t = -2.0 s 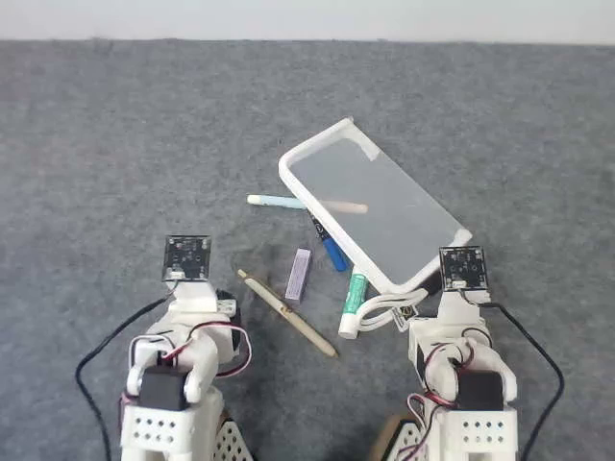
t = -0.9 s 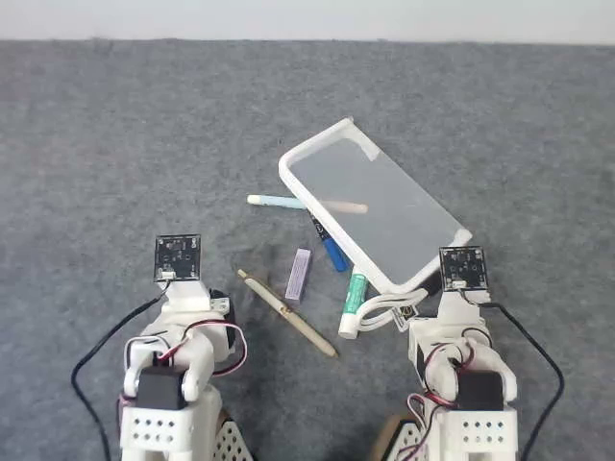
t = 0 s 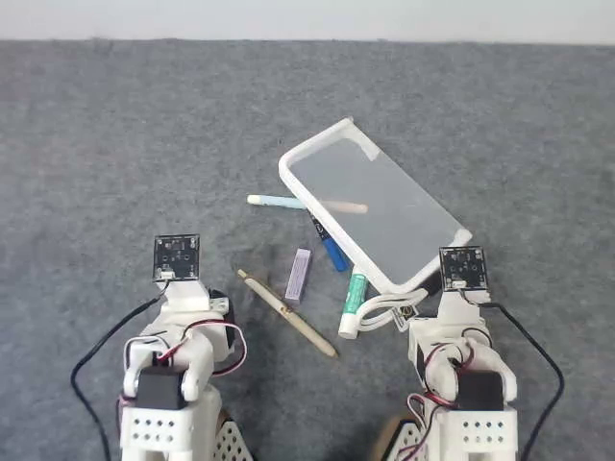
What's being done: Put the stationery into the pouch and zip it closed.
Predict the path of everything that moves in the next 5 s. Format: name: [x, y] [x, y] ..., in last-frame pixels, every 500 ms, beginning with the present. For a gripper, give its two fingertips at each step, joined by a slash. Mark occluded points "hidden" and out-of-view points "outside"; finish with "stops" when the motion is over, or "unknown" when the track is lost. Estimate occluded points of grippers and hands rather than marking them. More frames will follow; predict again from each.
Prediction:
white mesh zipper pouch: [373, 207] [373, 207] [373, 207] [373, 207] [373, 207] [373, 207] [373, 207] [373, 206] [374, 200] [376, 193] [381, 181]
right gripper: [434, 309]/[442, 309] [434, 309]/[442, 309] [434, 309]/[442, 309] [437, 310]/[445, 310] [451, 305]/[460, 304] [459, 279]/[475, 279] [438, 279]/[470, 286] [425, 271]/[456, 282] [433, 252]/[457, 261] [442, 234]/[458, 240] [449, 205]/[461, 208]

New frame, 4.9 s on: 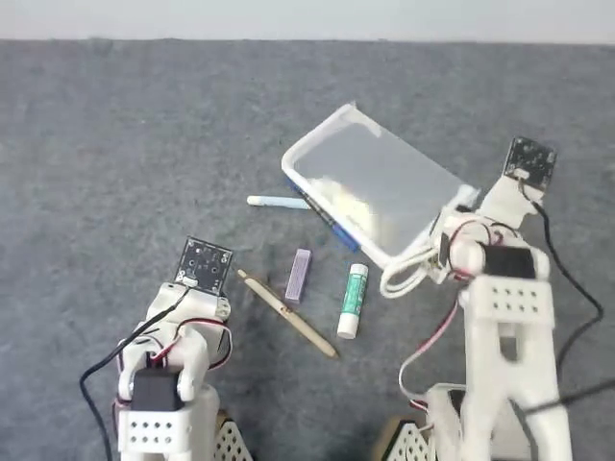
white mesh zipper pouch: [377, 188] [396, 151] [400, 132] [363, 127] [330, 161] [322, 194] [326, 204] [332, 210] [335, 213] [331, 211] [324, 211]
blue and black marker: [318, 210] [316, 220] [315, 224] stops
left gripper: [191, 286]/[199, 287] [191, 286]/[199, 287] [191, 286]/[199, 287] [191, 285]/[199, 286] [167, 277]/[182, 278] [155, 268]/[192, 264] [161, 259]/[213, 260] [170, 251]/[235, 258] [205, 248]/[275, 271] [223, 242]/[280, 262] [232, 239]/[267, 252]
right gripper: [449, 219]/[459, 223] [451, 148]/[466, 147] [441, 94]/[459, 90] [371, 100]/[387, 95] [321, 160]/[333, 153] [310, 223]/[322, 214] [319, 242]/[331, 232] [331, 250]/[343, 239] [338, 255]/[350, 244] [337, 259]/[348, 249] [336, 262]/[347, 251]

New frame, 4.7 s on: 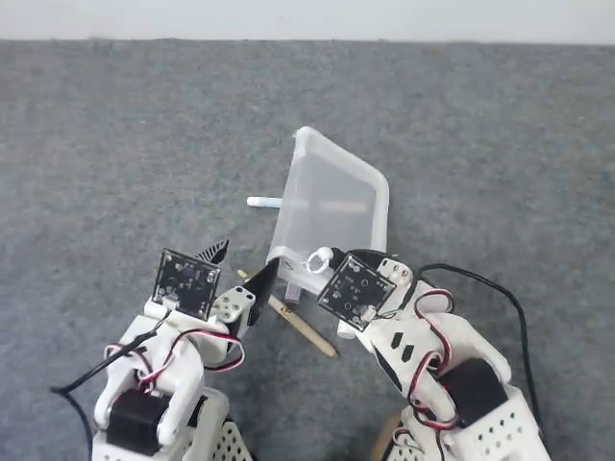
white mesh zipper pouch: [330, 210] [321, 211] [307, 211] [275, 204] [270, 202] [282, 206] [283, 212] [274, 215] [219, 210] [193, 209] [193, 209]
blue and black marker: [315, 224] [312, 225] [308, 228] [305, 233] [303, 236] [302, 237] [305, 240] [307, 240] stops
left gripper: [229, 239]/[280, 256] [234, 240]/[259, 249] [228, 238]/[233, 241] [189, 232]/[194, 233] [176, 229]/[201, 233] [176, 228]/[235, 238] [204, 231]/[242, 249] [204, 231]/[211, 237] [149, 229]/[156, 232] [123, 230]/[130, 233] [123, 230]/[130, 233]
right gripper: [336, 261]/[347, 251] [336, 262]/[347, 251] [337, 263]/[348, 251] [352, 251]/[362, 239] [362, 245]/[372, 234] [366, 248]/[377, 237] [361, 255]/[373, 242] [362, 255]/[386, 231] [338, 255]/[389, 222] [334, 274]/[381, 244] [336, 282]/[381, 257]

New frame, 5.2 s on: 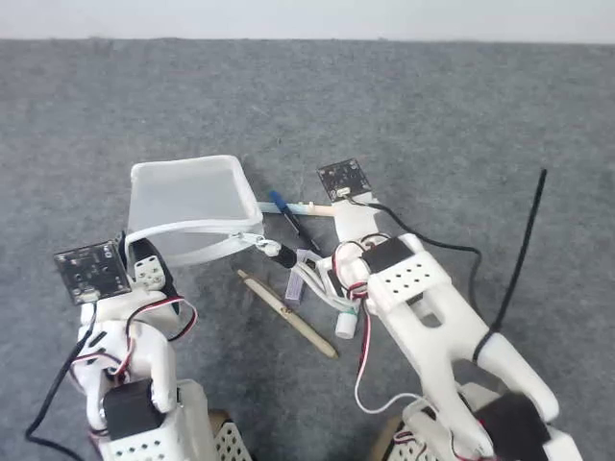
white mesh zipper pouch: [193, 209] [193, 209] [193, 209] [193, 208] [189, 211] [204, 213] [206, 207] [205, 199] [204, 195] stops
green and white glue stick: [351, 301] [352, 301] [353, 299] [351, 289] [348, 270] [345, 263] [346, 260] stops
left gripper: [123, 230]/[130, 233] [123, 230]/[130, 233] [123, 230]/[130, 233] [123, 230]/[130, 233] [121, 229]/[128, 231] [131, 224]/[139, 227] [129, 208]/[137, 211] [123, 190]/[131, 192] [123, 183]/[131, 182] stops
right gripper: [336, 282]/[380, 259] [343, 278]/[376, 268] [348, 273]/[372, 274] [346, 261]/[367, 265] [345, 242]/[365, 246] [343, 236]/[363, 240] [344, 233]/[365, 238] stops

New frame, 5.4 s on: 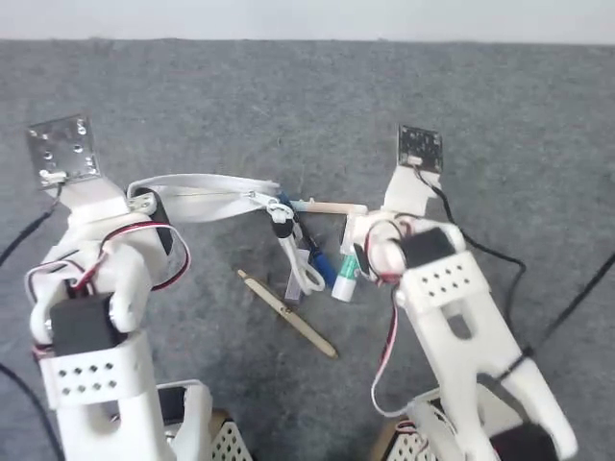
white mesh zipper pouch: [202, 197] [202, 198] [202, 196] [200, 196] [197, 196] [193, 196] [189, 196] [189, 196] stops
green and white glue stick: [351, 262] [351, 266] [350, 264] [337, 235] [316, 204] [249, 182] [206, 176] [190, 191] [193, 195] [203, 200] [197, 197]
left gripper: [127, 192]/[135, 189] [127, 193]/[135, 190] [127, 191]/[135, 188] [124, 192]/[133, 189] [120, 193]/[129, 190] [117, 194]/[125, 191] stops
right gripper: [348, 237]/[368, 242] [348, 241]/[368, 246] [348, 239]/[368, 244] [331, 211]/[355, 207] [304, 180]/[334, 160] [223, 167]/[250, 142] [181, 164]/[205, 140] [166, 184]/[187, 161] [167, 191]/[188, 166] [173, 196]/[195, 163] [178, 200]/[198, 171]

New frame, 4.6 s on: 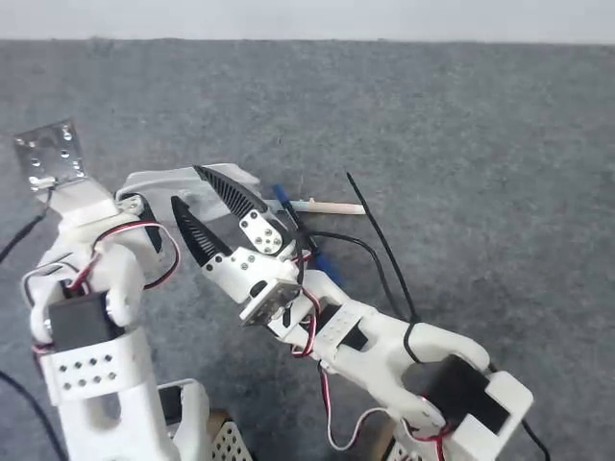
white mesh zipper pouch: [189, 192] [188, 191] [167, 195] [132, 197] [117, 197] stops
green and white glue stick: [201, 201] [196, 196] [179, 196] [136, 203] [114, 206] stops
blue and black marker: [306, 235] [306, 235] [306, 235] hidden hidden [306, 235] [306, 235] [312, 236] [321, 246] [325, 243] [330, 236]
left gripper: [114, 196]/[123, 193] [114, 196]/[123, 193] [93, 202]/[102, 198] [59, 208]/[67, 204] [45, 210]/[53, 206] stops
right gripper: [173, 196]/[193, 165] [179, 201]/[199, 172] [200, 207]/[219, 177] [244, 187]/[268, 160] [268, 184]/[298, 162] [273, 201]/[307, 180] [280, 206]/[311, 188] [288, 209]/[310, 196] [293, 213]/[304, 206] [296, 208]/[306, 203] [300, 199]/[309, 193]

